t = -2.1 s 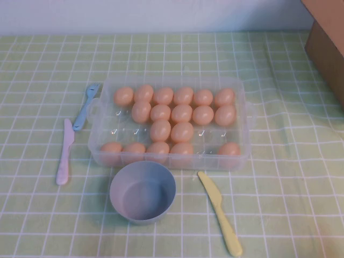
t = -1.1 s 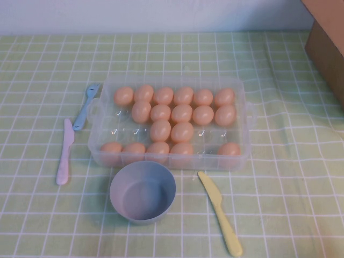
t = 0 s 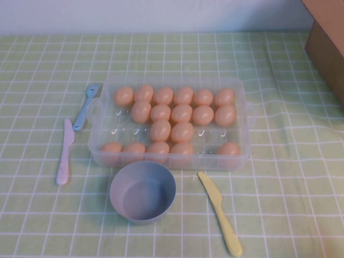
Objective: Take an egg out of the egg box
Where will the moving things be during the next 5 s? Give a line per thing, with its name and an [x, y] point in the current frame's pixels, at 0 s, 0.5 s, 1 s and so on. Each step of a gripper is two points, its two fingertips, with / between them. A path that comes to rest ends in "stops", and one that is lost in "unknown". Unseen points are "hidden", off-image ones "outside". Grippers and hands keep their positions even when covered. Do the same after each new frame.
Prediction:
robot's left gripper: outside [19, 186]/[19, 186] [68, 121]/[68, 121] [135, 101]/[135, 101] [134, 100]/[134, 100] [135, 108]/[135, 108] [133, 112]/[142, 122] [125, 97]/[134, 120] [132, 103]/[139, 125] [135, 94]/[145, 115] [136, 96]/[147, 116]

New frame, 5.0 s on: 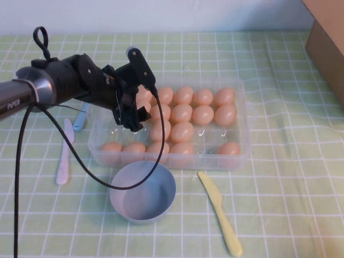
brown egg: [142, 111] [142, 110] [142, 109] [142, 109] [142, 92] [114, 130] [130, 169] [136, 181] [138, 183] [141, 183] [145, 183]
robot's left gripper: [136, 96]/[147, 116] [138, 102]/[149, 122] [138, 102]/[148, 118] [139, 103]/[147, 117] [137, 86]/[146, 101] [107, 120]/[124, 129] [133, 161]/[148, 173] [132, 174]/[146, 186] [133, 175]/[147, 186] [134, 176]/[149, 187] [136, 165]/[154, 180]

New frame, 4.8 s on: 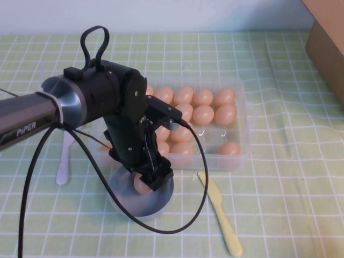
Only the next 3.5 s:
brown egg: [144, 183] [145, 184] [144, 183] [140, 182] [131, 183] stops
robot's left gripper: [136, 171]/[155, 186] [151, 127]/[156, 131] [118, 149]/[118, 150] [103, 172]/[103, 173] [44, 145]/[45, 145] outside outside outside

